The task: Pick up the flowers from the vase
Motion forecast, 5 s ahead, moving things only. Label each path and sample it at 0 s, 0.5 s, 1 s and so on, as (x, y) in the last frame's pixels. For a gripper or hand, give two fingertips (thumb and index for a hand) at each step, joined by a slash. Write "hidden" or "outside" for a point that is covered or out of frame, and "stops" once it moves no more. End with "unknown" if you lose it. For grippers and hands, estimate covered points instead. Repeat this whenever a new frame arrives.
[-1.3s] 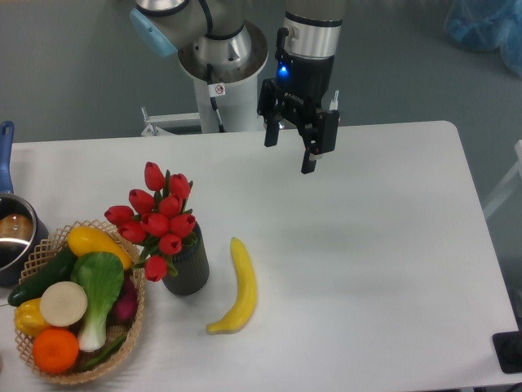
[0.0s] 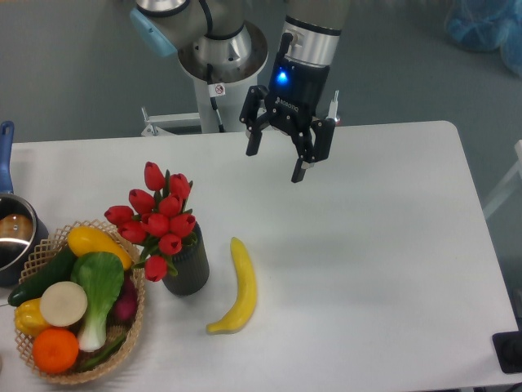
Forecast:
human hand: outside outside (157, 390)/(167, 385) (167, 390)/(177, 383) (176, 390)/(187, 380) (189, 390)/(202, 375) (182, 390)/(195, 379) (179, 390)/(192, 378) (184, 390)/(197, 374) (191, 390)/(205, 371) (194, 390)/(210, 367)
gripper: (295, 180)/(254, 156) (287, 189)/(239, 164) (280, 202)/(234, 176) (258, 221)/(222, 189) (227, 230)/(196, 195) (195, 240)/(168, 201) (188, 249)/(162, 209) (181, 254)/(157, 213) (172, 259)/(148, 216) (167, 258)/(144, 216) (161, 253)/(145, 224)

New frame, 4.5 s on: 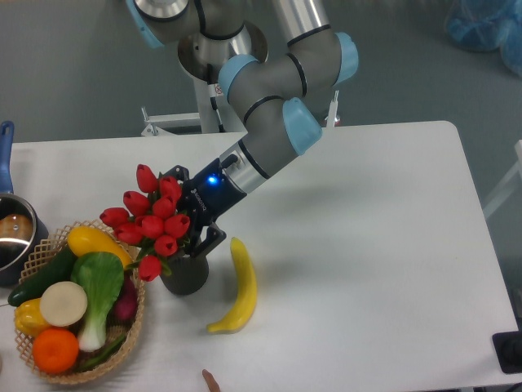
red tulip bouquet: (152, 225) (148, 223) (145, 222) (146, 221) (148, 206) (152, 181) (159, 161) (169, 148) (180, 134) (206, 133) (241, 139)
human hand: (191, 390)/(205, 371) (194, 390)/(210, 367) (179, 390)/(193, 377) (173, 390)/(187, 385) (172, 390)/(187, 385) (178, 390)/(194, 375) (181, 390)/(196, 372) (185, 390)/(200, 371) (179, 390)/(191, 378) (175, 390)/(186, 384) (175, 390)/(187, 387)
gripper: (167, 258)/(144, 216) (161, 253)/(145, 224) (157, 250)/(145, 227) (156, 247)/(146, 230) (155, 235)/(145, 217) (152, 213)/(139, 194) (156, 196)/(142, 176) (169, 187)/(153, 166) (166, 174)/(150, 151) (182, 169)/(165, 145) (235, 181)/(215, 160)

